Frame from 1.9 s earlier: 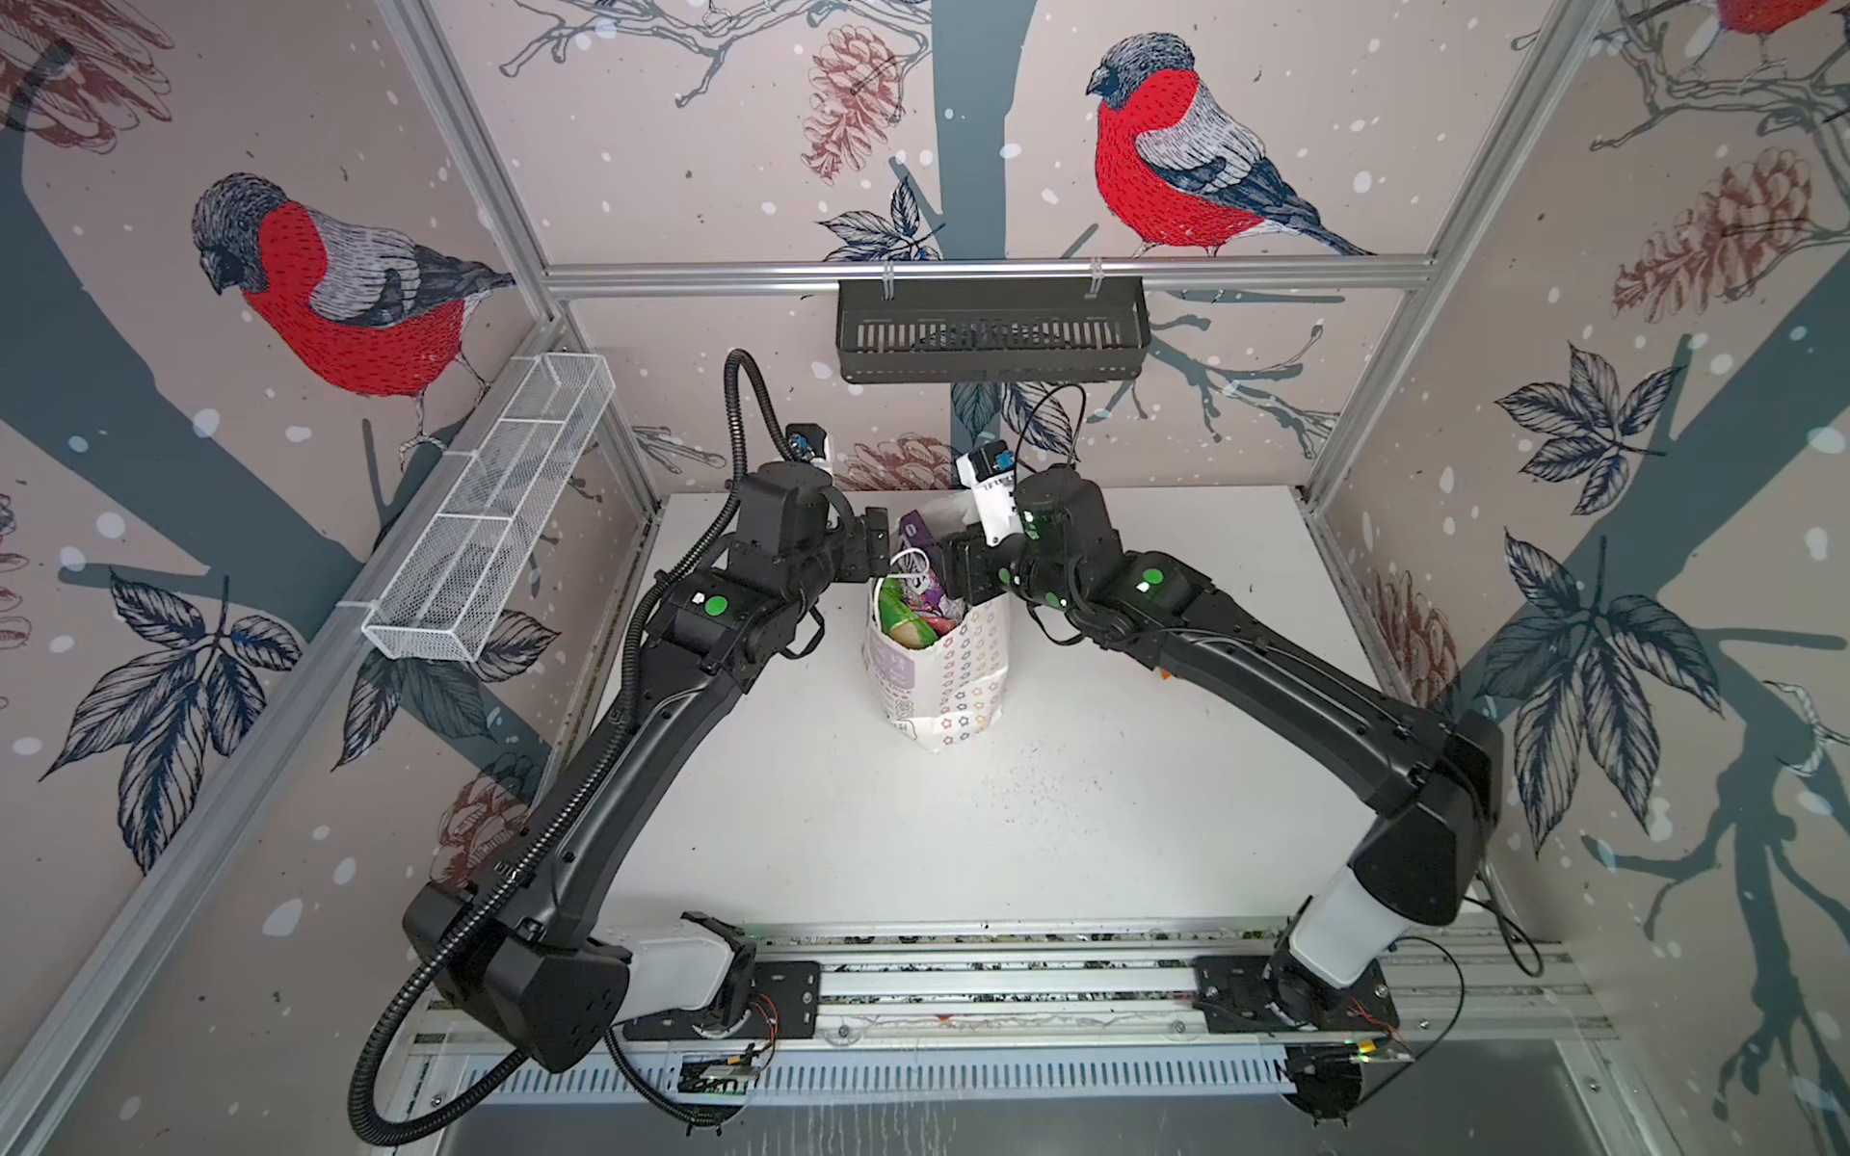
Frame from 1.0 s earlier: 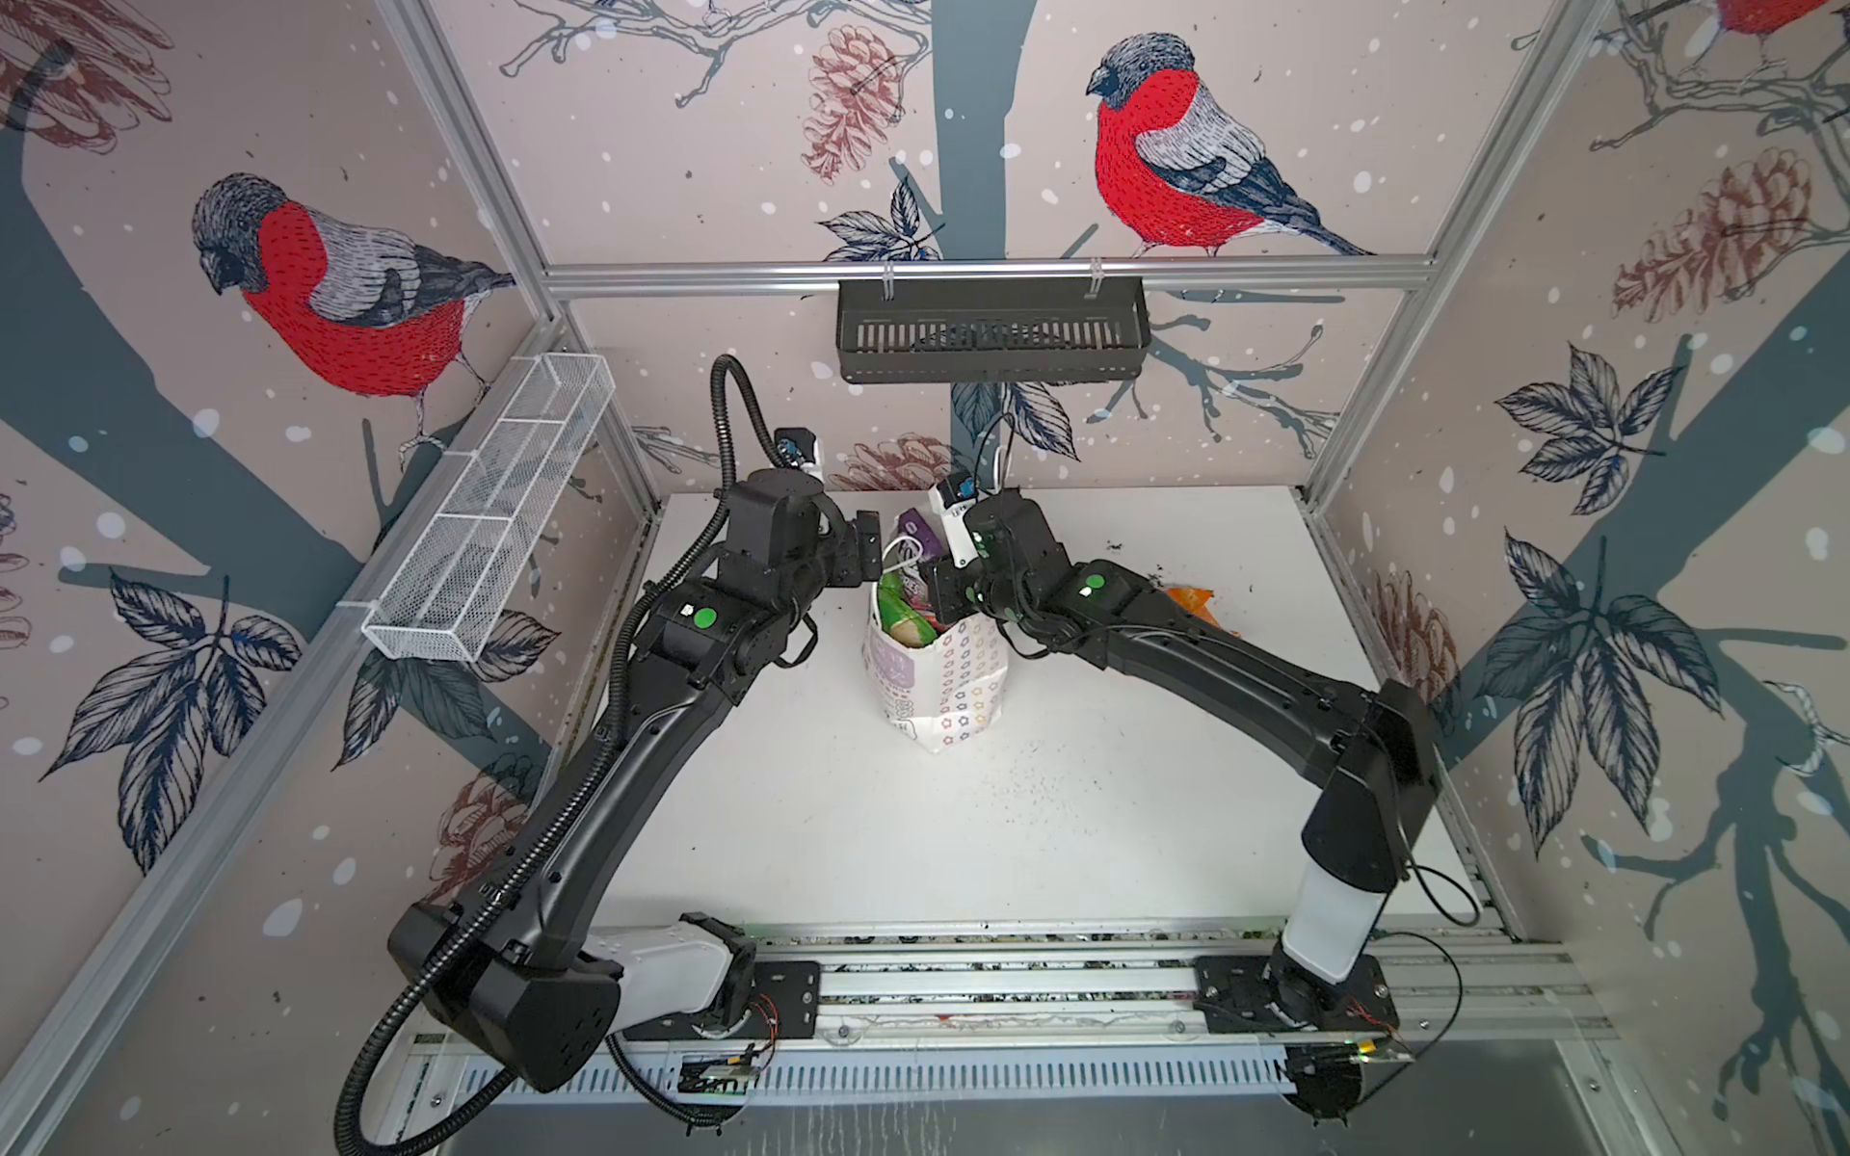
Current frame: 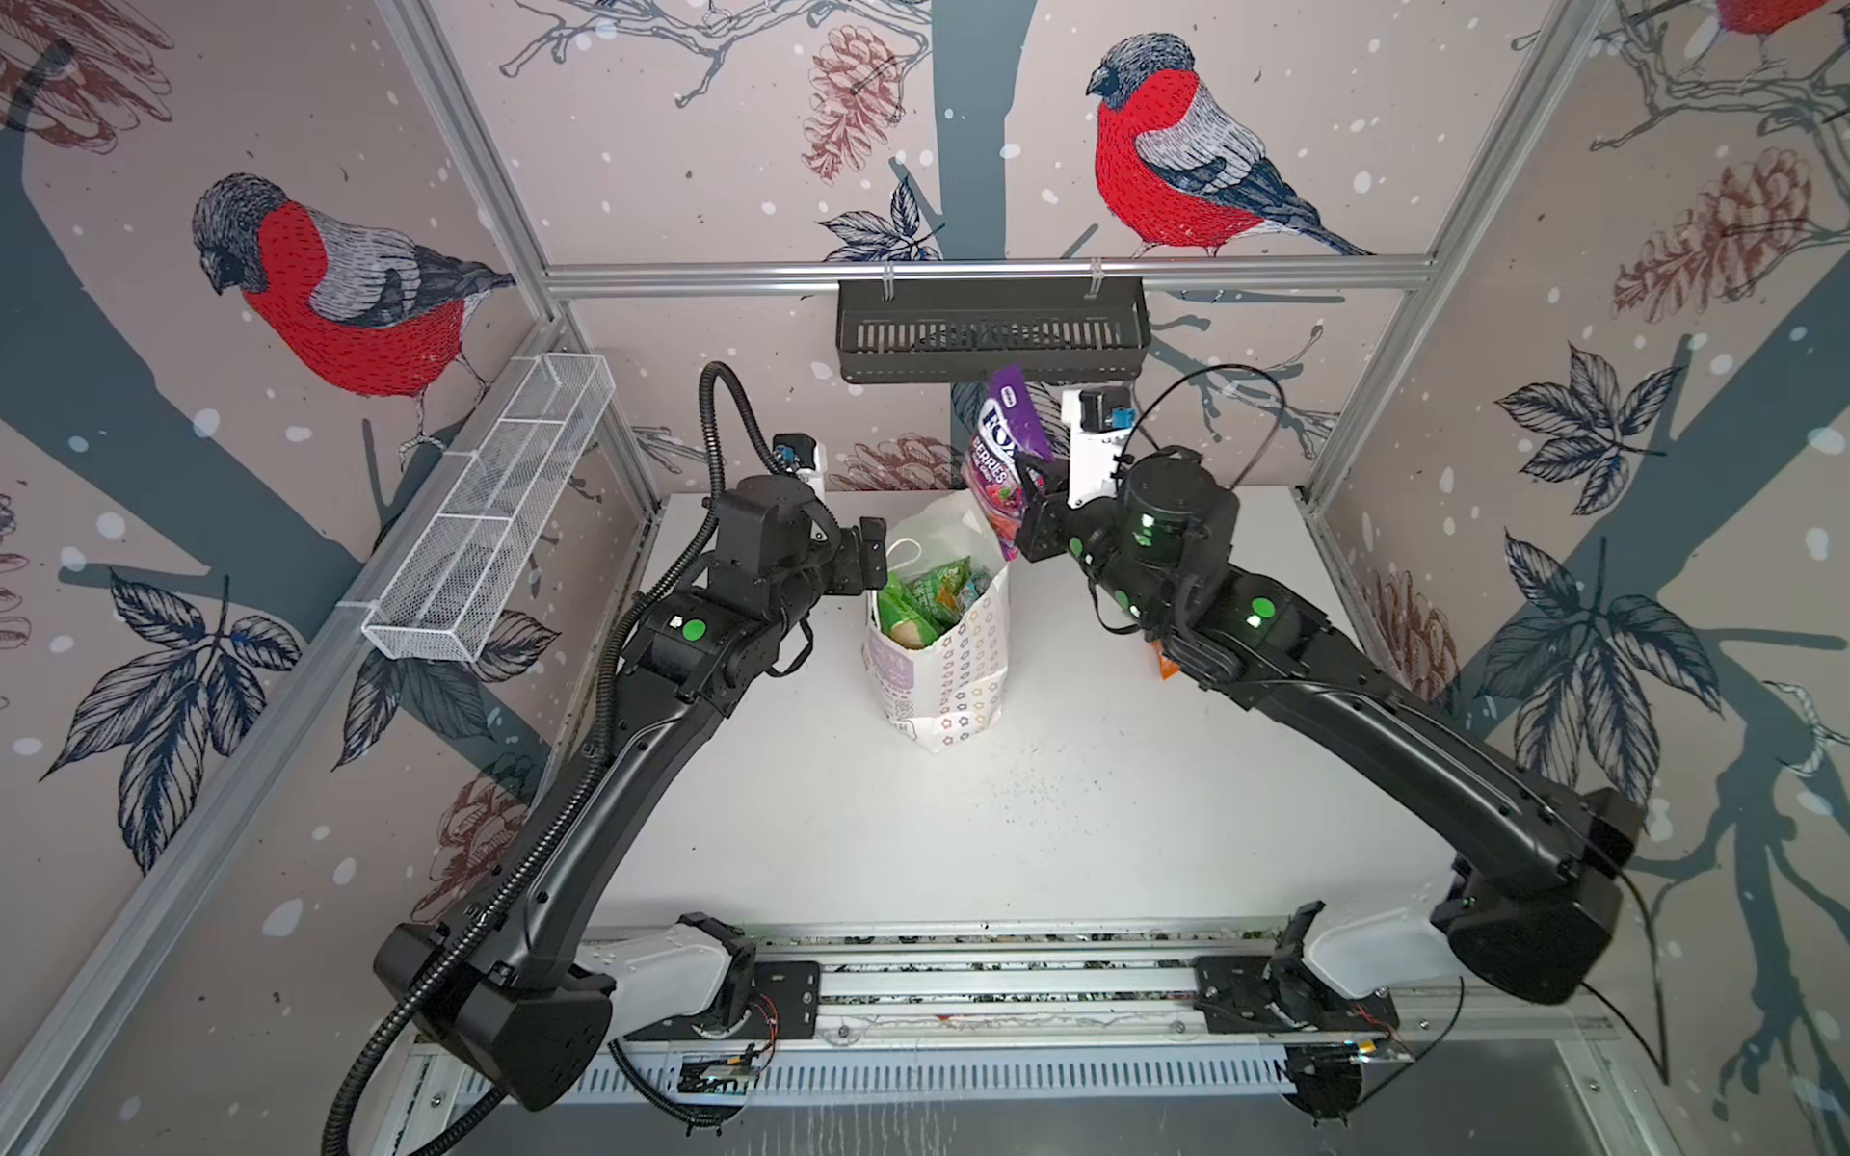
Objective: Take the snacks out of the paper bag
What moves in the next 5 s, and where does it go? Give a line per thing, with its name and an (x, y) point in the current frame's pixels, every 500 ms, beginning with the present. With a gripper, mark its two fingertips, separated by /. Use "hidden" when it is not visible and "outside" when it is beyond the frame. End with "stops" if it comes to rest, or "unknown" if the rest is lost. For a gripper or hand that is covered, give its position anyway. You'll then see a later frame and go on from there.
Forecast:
white paper bag: (936, 621) (936, 621) (936, 621) (936, 621) (936, 621) (939, 619) (943, 615) (950, 604) (959, 587) (957, 596) (954, 610)
purple snack packet: (1009, 457) (1117, 519) (1142, 592) (1106, 657) (1081, 688) stops
green chips bag: (911, 616) (911, 616) (911, 616) (911, 616) (911, 616) (913, 613) (917, 607) (926, 606) (940, 609) (941, 629) (939, 644)
green and yellow snack packet: (942, 590) (942, 590) (942, 590) (942, 590) (942, 590) (942, 588) (942, 583) (944, 572) (947, 553) (939, 558) (932, 569)
robot's left gripper: (805, 524)/(881, 525) (821, 522)/(897, 522) (829, 510)/(904, 512) (823, 499)/(900, 504) (819, 481)/(897, 487) (808, 491)/(888, 499) (803, 500)/(882, 508) (800, 501)/(879, 510) (790, 499)/(871, 507) (814, 535)/(889, 545) (865, 583)/(926, 593)
robot's right gripper: (1016, 458)/(1019, 458) (1152, 497)/(1155, 497) (1150, 582)/(1152, 583) (1111, 613)/(1158, 623) (1031, 546)/(1088, 553) (983, 561)/(1037, 565) (997, 563)/(1004, 564) (1018, 531)/(1021, 530) (981, 539)/(984, 538) (973, 570)/(976, 569) (974, 571)/(977, 570)

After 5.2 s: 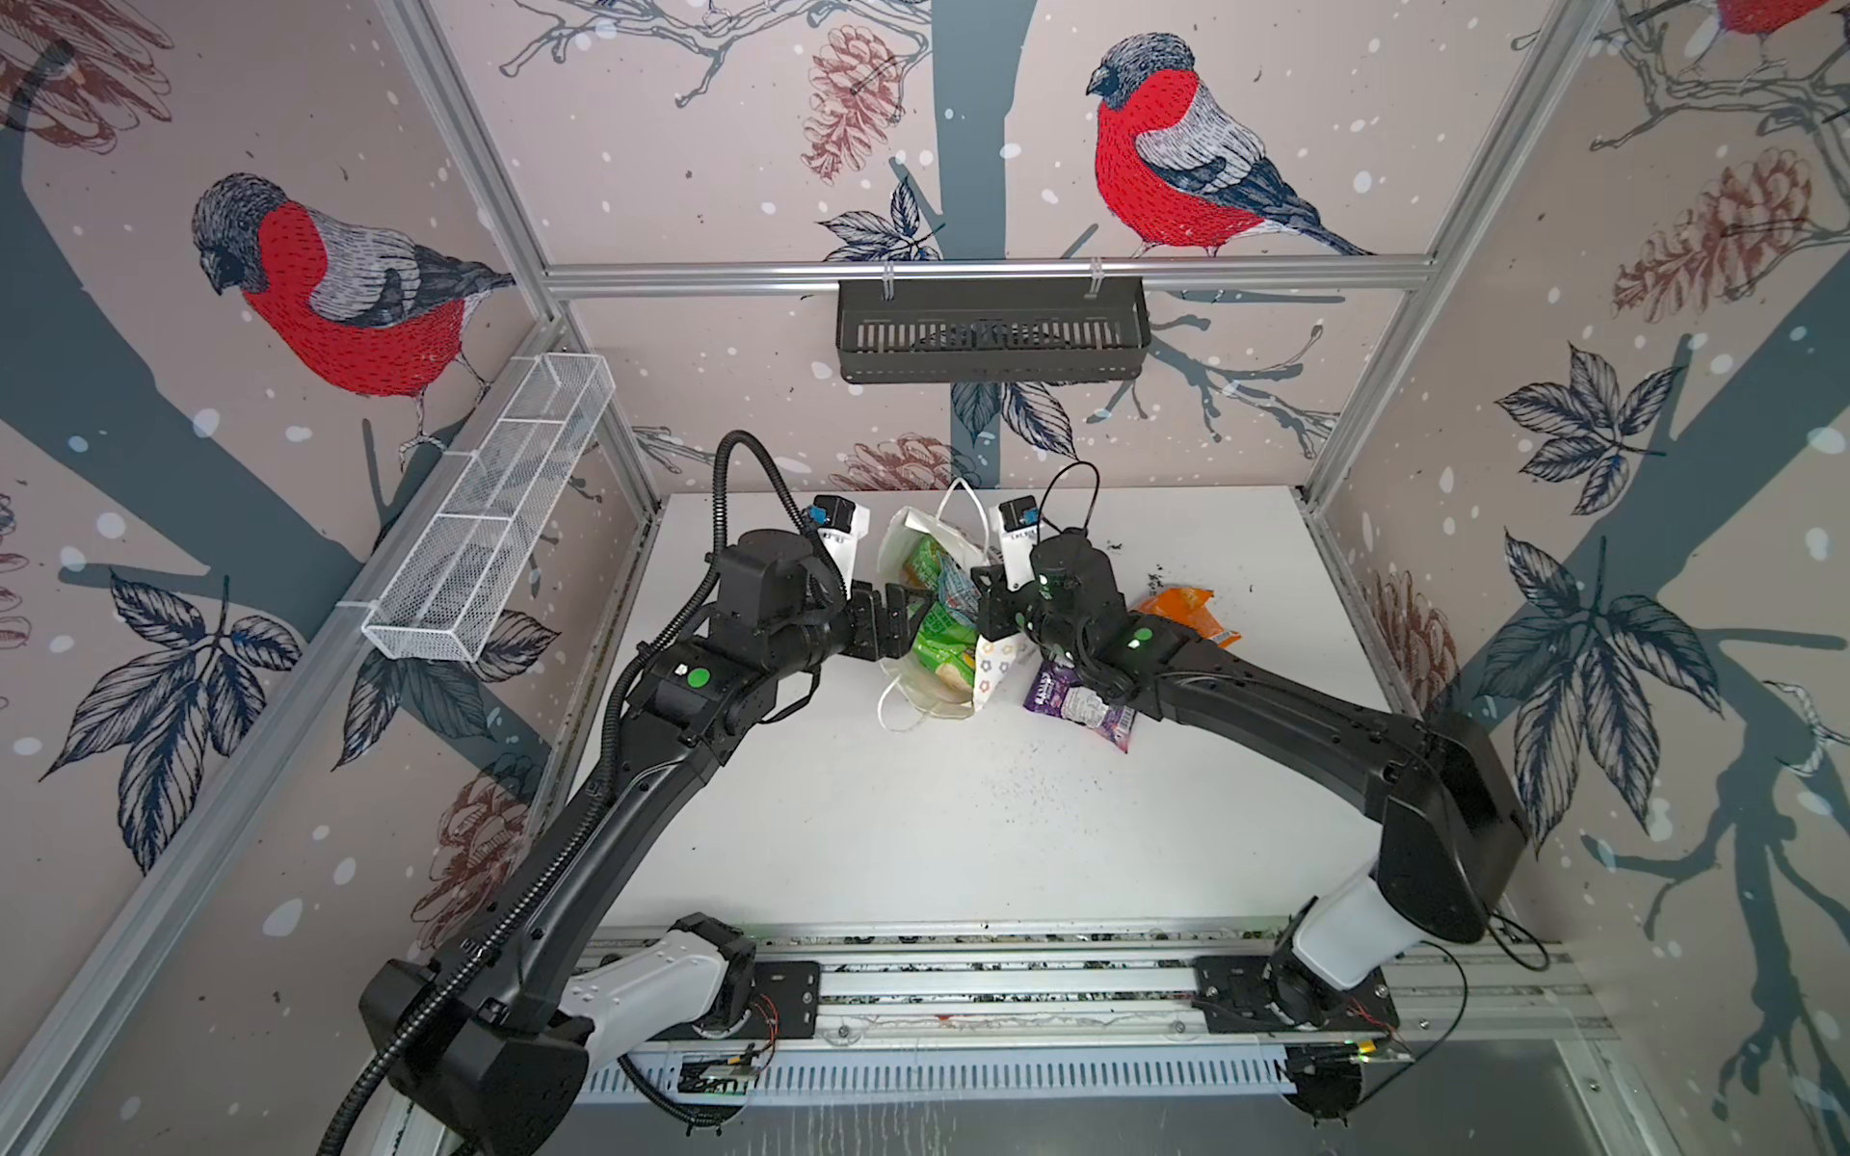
teal candy packet: (960, 592) (960, 597) (960, 601) (960, 604) (960, 604) (959, 602) (954, 594) (929, 579) (869, 557) (804, 538) (766, 598)
green and yellow snack packet: (931, 572) (930, 576) (929, 579) (929, 582) (932, 585) (934, 586) (935, 581) (943, 573) (960, 569) stops
robot's left gripper: (874, 588)/(931, 597) (899, 613)/(947, 617) (923, 611)/(971, 614) (923, 616)/(963, 614) (938, 610)/(968, 608) (953, 608)/(956, 608) (937, 588)/(939, 588) (907, 558)/(908, 558) (846, 530)/(847, 530) (777, 518)/(778, 517) (743, 564)/(744, 564)

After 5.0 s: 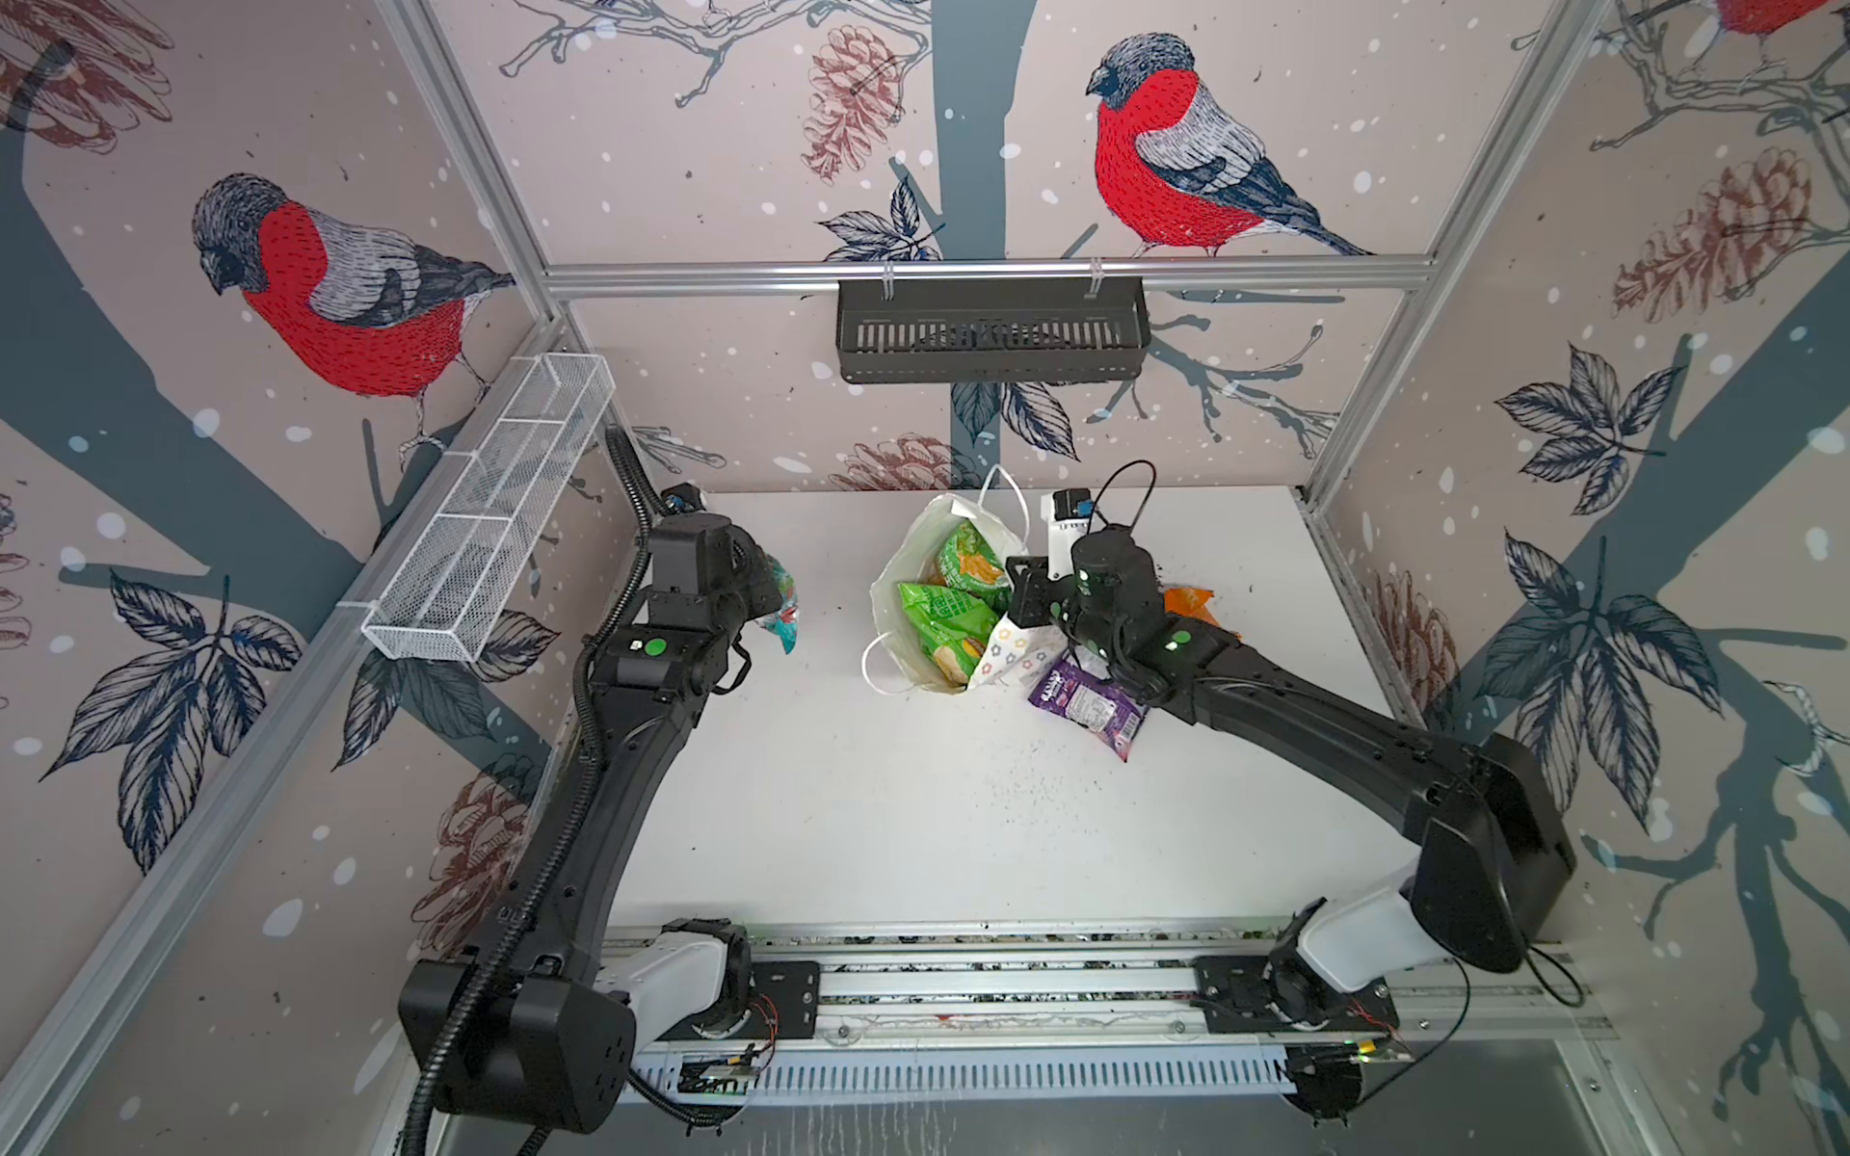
teal candy packet: (766, 598) (763, 624) (763, 644) (772, 650) (765, 650) (763, 650) (763, 650) hidden hidden (751, 647) (747, 645)
robot's left gripper: (743, 564)/(744, 564) (739, 590)/(740, 589) (739, 599)/(740, 598) (720, 613)/(770, 589) (726, 571)/(796, 548) (784, 526)/(850, 513) (871, 550)/(928, 548) (882, 604)/(927, 602) stops
robot's right gripper: (1008, 562)/(1011, 562) (1008, 565)/(1010, 565) (1002, 569)/(1005, 568) (996, 569)/(999, 569) (994, 567)/(996, 567) (987, 571)/(990, 571) (981, 575)/(984, 575) stops

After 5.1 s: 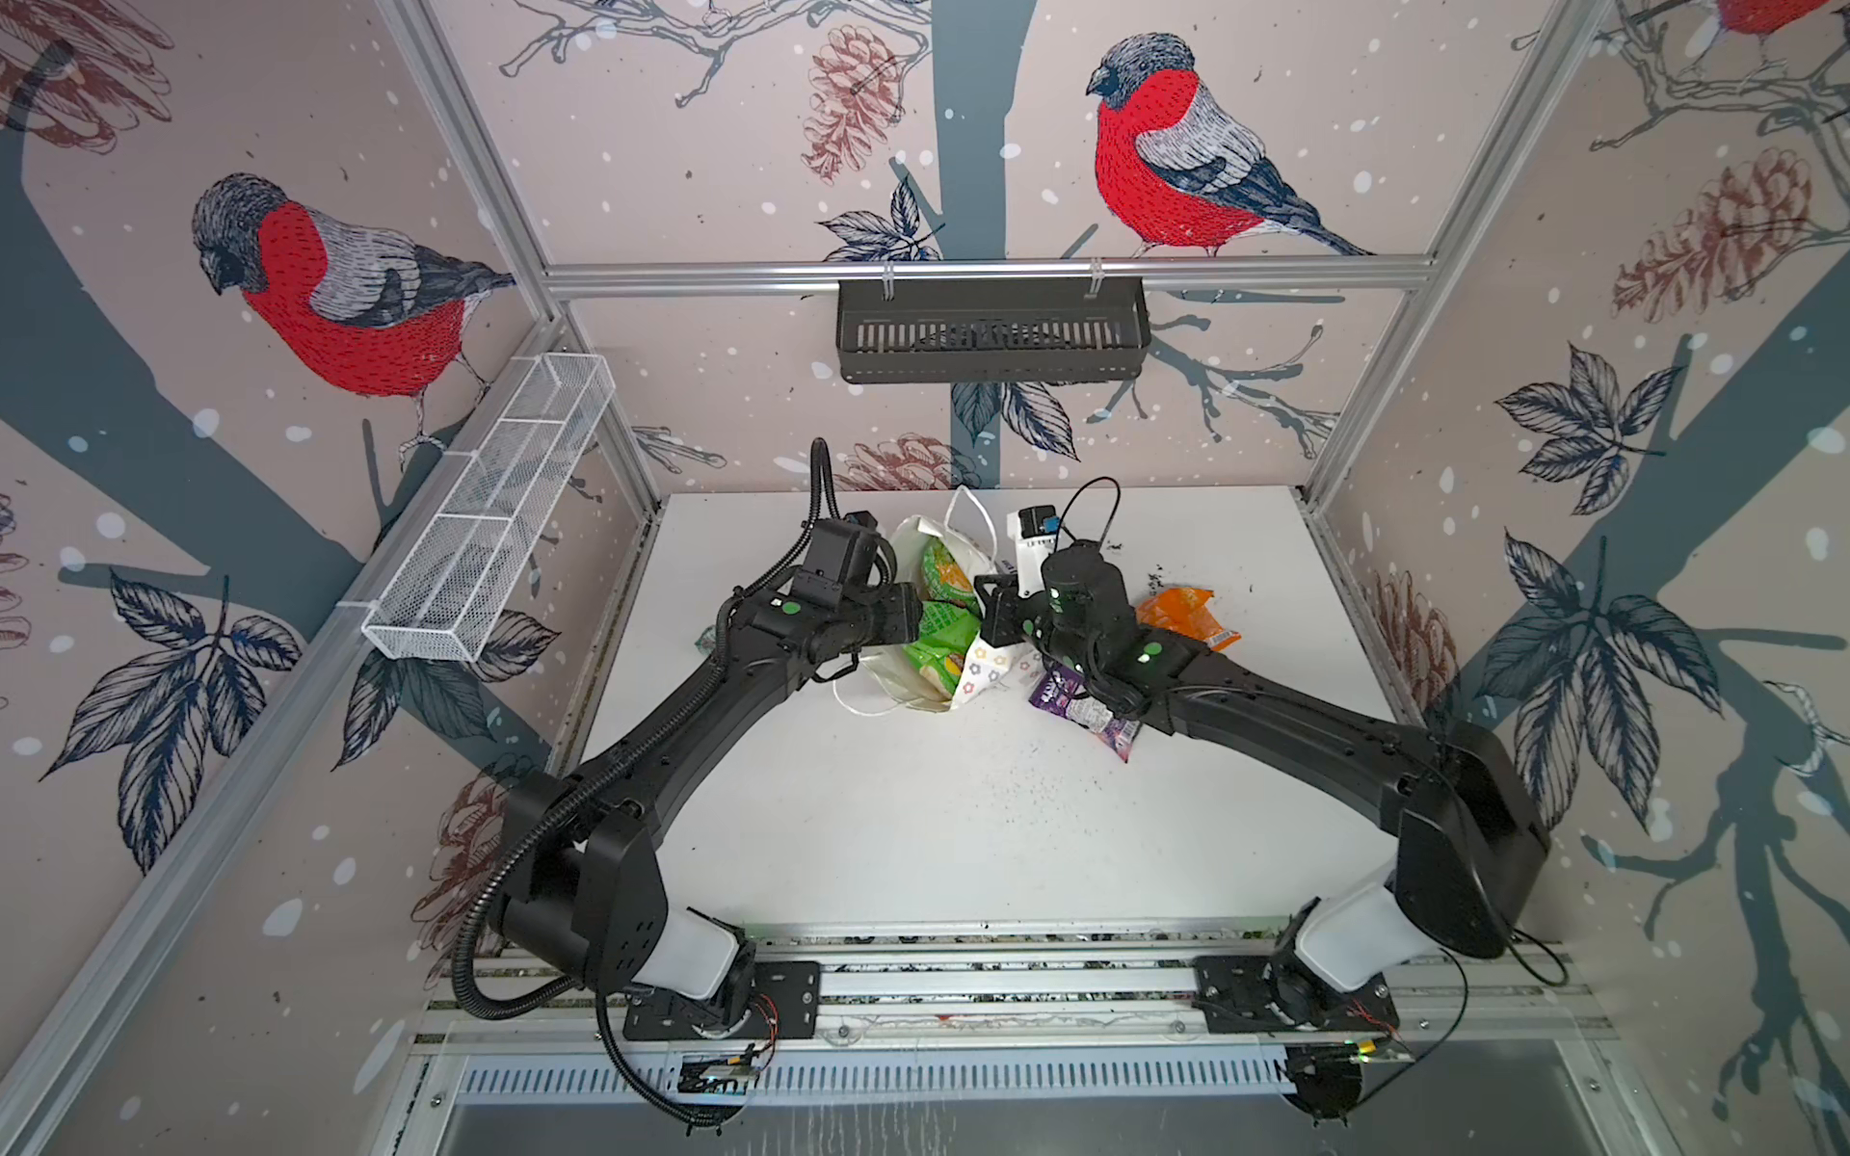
white paper bag: (942, 616) (939, 617) (936, 618) (936, 617) (938, 612) (945, 608) (954, 604) (963, 599) (966, 592) stops
green chips bag: (939, 644) (938, 644) (936, 643) (936, 638) (928, 632) (913, 606) (899, 566) (853, 547) (815, 526) (787, 521) (760, 552)
robot's left gripper: (880, 612)/(921, 609) (881, 623)/(920, 620) (888, 622)/(914, 619) (903, 614)/(904, 614) (889, 592)/(891, 591) (872, 563)/(874, 563) (834, 515)/(836, 515) (779, 494)/(781, 493) (758, 475)/(759, 474) (737, 460)/(739, 460) (716, 491)/(718, 491)
robot's right gripper: (976, 581)/(978, 581) (975, 582)/(977, 582) (972, 584)/(975, 584) (972, 584)/(974, 583) (974, 582)/(977, 582) (976, 582)/(979, 582) (982, 578)/(984, 578) (993, 572)/(995, 571) (1003, 566)/(1005, 566) stops

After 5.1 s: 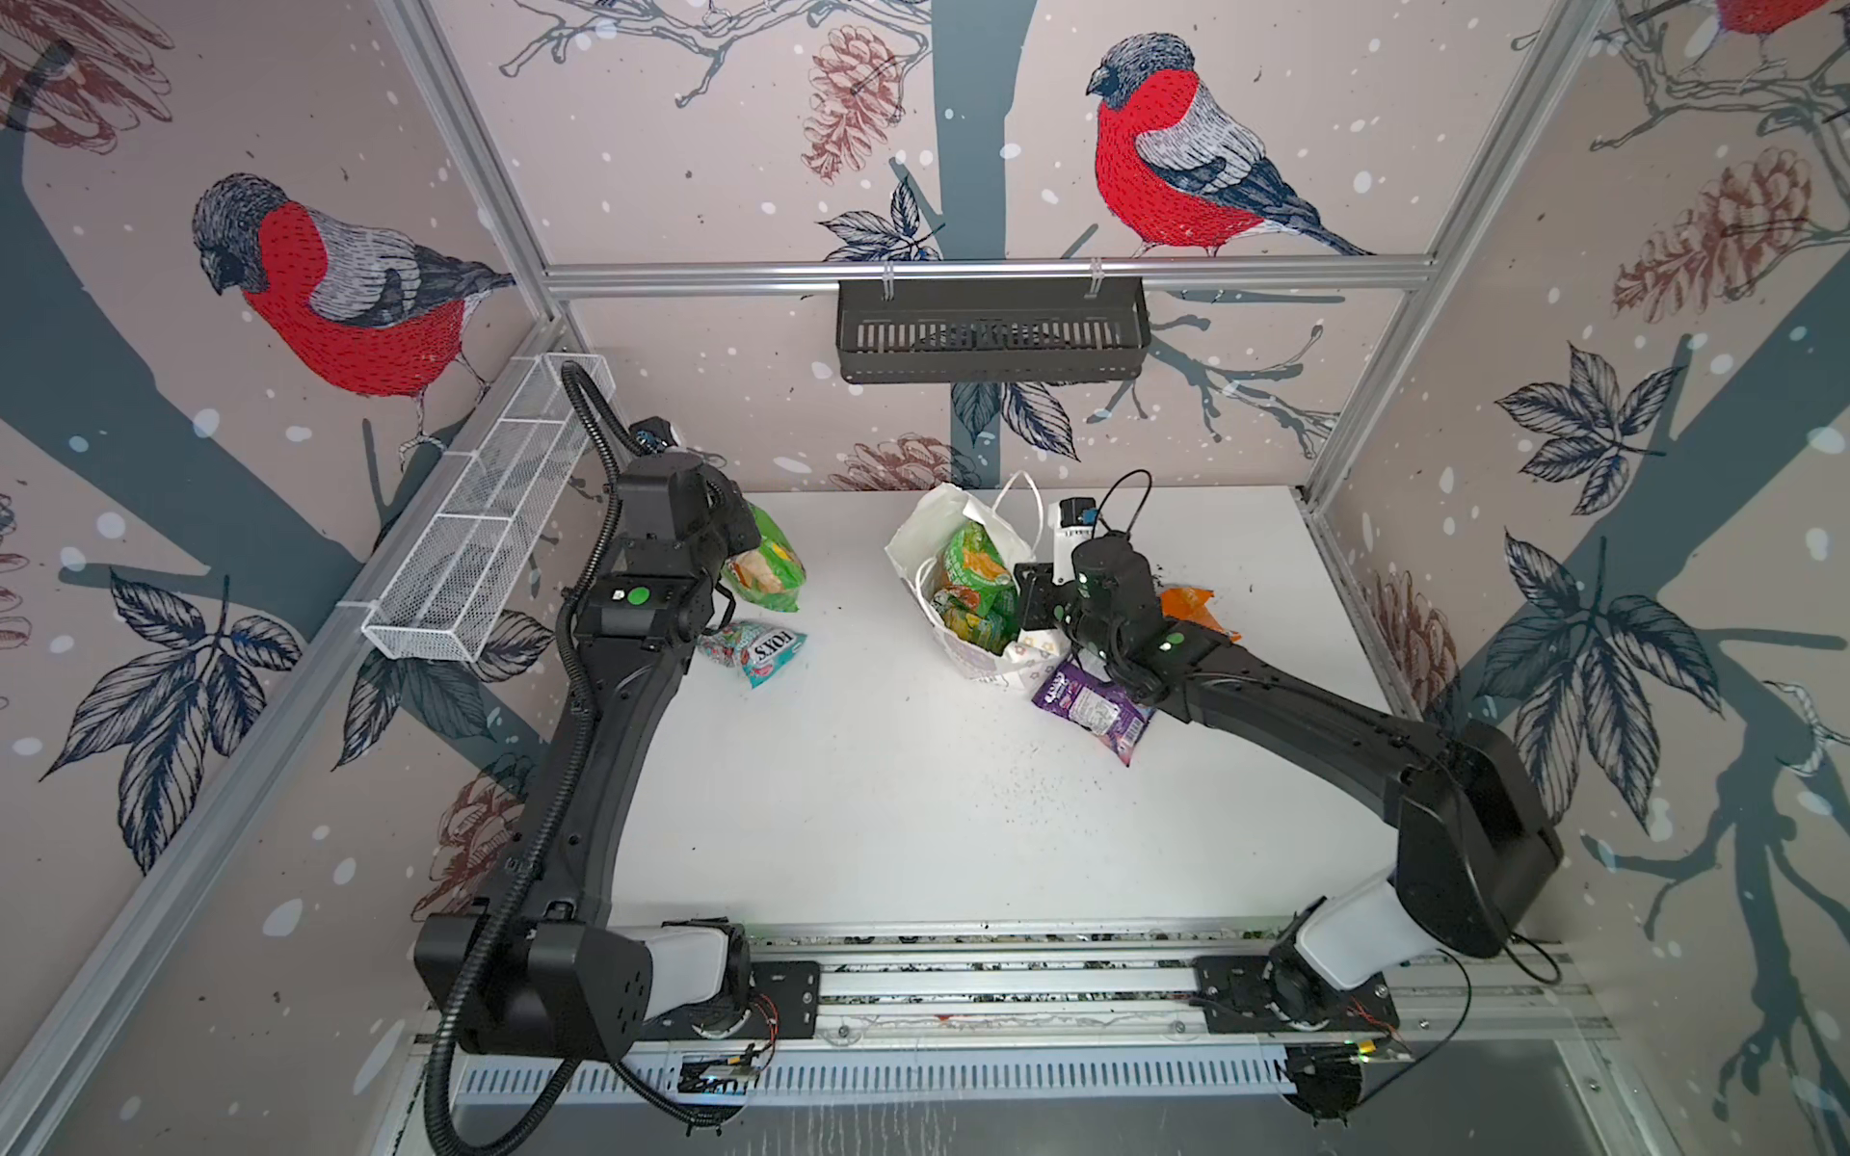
white paper bag: (977, 590) (979, 590) (978, 590) (963, 591) (940, 601) (932, 608) (934, 610) (936, 612) (939, 613) stops
green chips bag: (754, 558) (779, 587) (826, 579) (848, 566) stops
robot's left gripper: (715, 498)/(716, 497) (738, 526)/(740, 526) (724, 550)/(777, 532) (703, 516)/(775, 493) (716, 507)/(789, 487) (804, 547)/(864, 536) (873, 581)/(921, 574) (894, 592)/(934, 586) (907, 606)/(945, 598) (909, 599)/(955, 589) (923, 594)/(975, 580)
robot's right gripper: (1015, 570)/(1017, 570) (1016, 567)/(1019, 567) (1015, 570)/(1018, 570) (1002, 568)/(1005, 568) (972, 579)/(975, 579) (965, 591)/(967, 590) (969, 584)/(972, 583) stops

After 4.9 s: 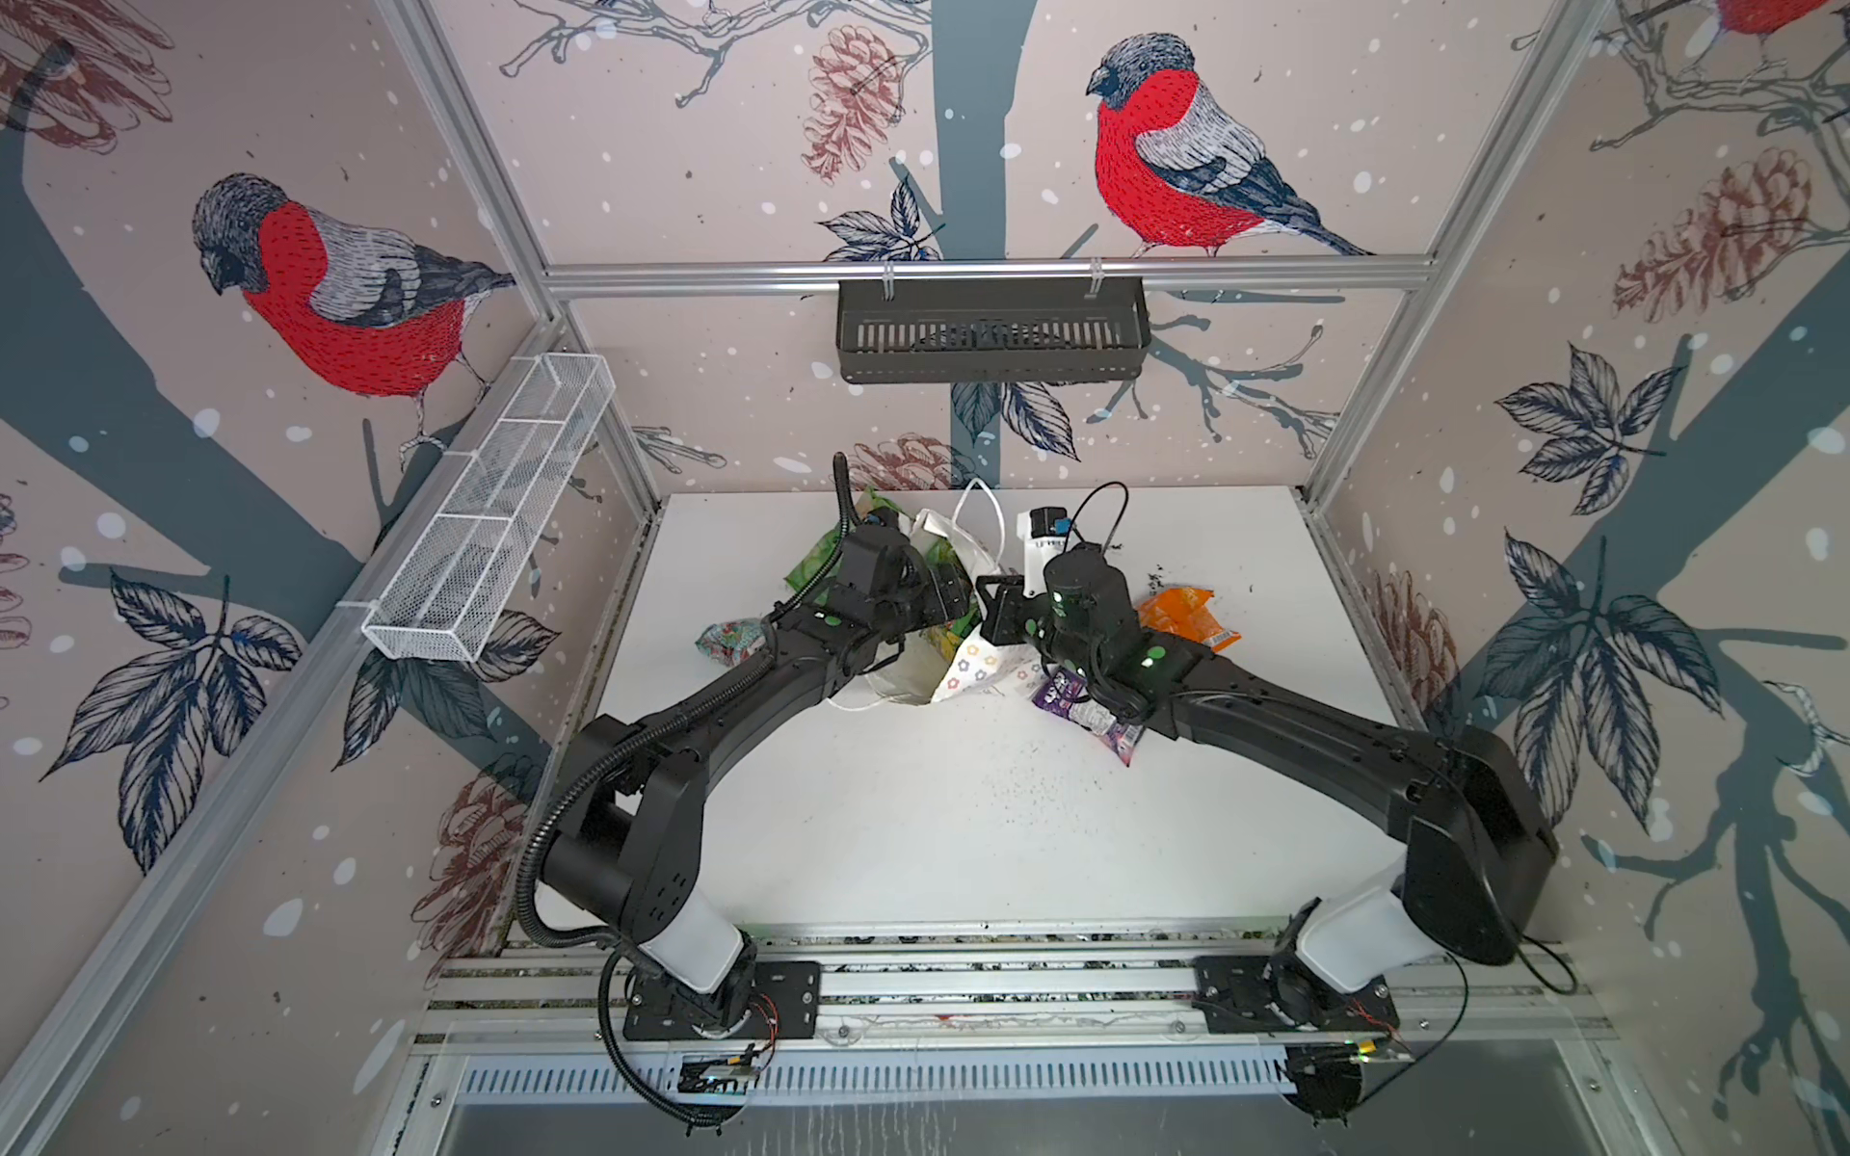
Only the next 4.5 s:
white paper bag: (951, 610) (957, 607) (961, 607) (965, 607) (966, 607) (968, 607) (980, 607) stops
robot's left gripper: (922, 595)/(971, 581) (927, 594)/(979, 579) (941, 586)/(973, 577) (944, 581)/(954, 578) (944, 579)/(946, 578) (938, 575)/(947, 573) (940, 582)/(988, 569) (976, 569)/(977, 569) (959, 563)/(961, 562) (938, 560)/(940, 560)

